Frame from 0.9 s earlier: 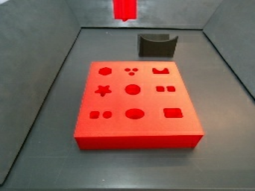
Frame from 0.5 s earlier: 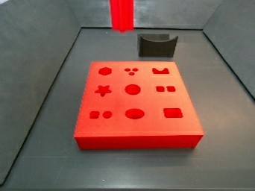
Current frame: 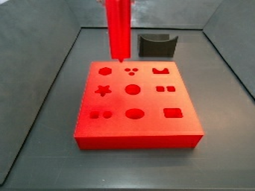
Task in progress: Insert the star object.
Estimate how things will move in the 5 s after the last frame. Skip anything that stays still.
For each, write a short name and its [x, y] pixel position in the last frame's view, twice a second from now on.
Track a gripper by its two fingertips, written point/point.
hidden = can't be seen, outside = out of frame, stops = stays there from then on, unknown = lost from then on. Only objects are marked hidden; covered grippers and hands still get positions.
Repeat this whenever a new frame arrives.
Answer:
red star peg: [120, 28] [115, 53] [109, 61] [102, 68] [99, 71] [101, 74] [101, 78] [100, 85] [100, 89] [100, 90] [96, 91]
red block with shaped holes: [136, 102] [136, 102] [136, 102] [136, 102] [136, 102] [136, 101] [135, 101] [134, 101] [134, 102] [134, 102] [131, 103]
gripper: [129, 17]/[107, 19] [124, 44]/[105, 46] [119, 52]/[100, 54] [111, 58]/[93, 60] [108, 62]/[90, 63] [110, 65]/[93, 66] [109, 70]/[92, 71] [109, 77]/[92, 78] [108, 80]/[92, 82] [108, 83]/[91, 85] [103, 84]/[87, 86]

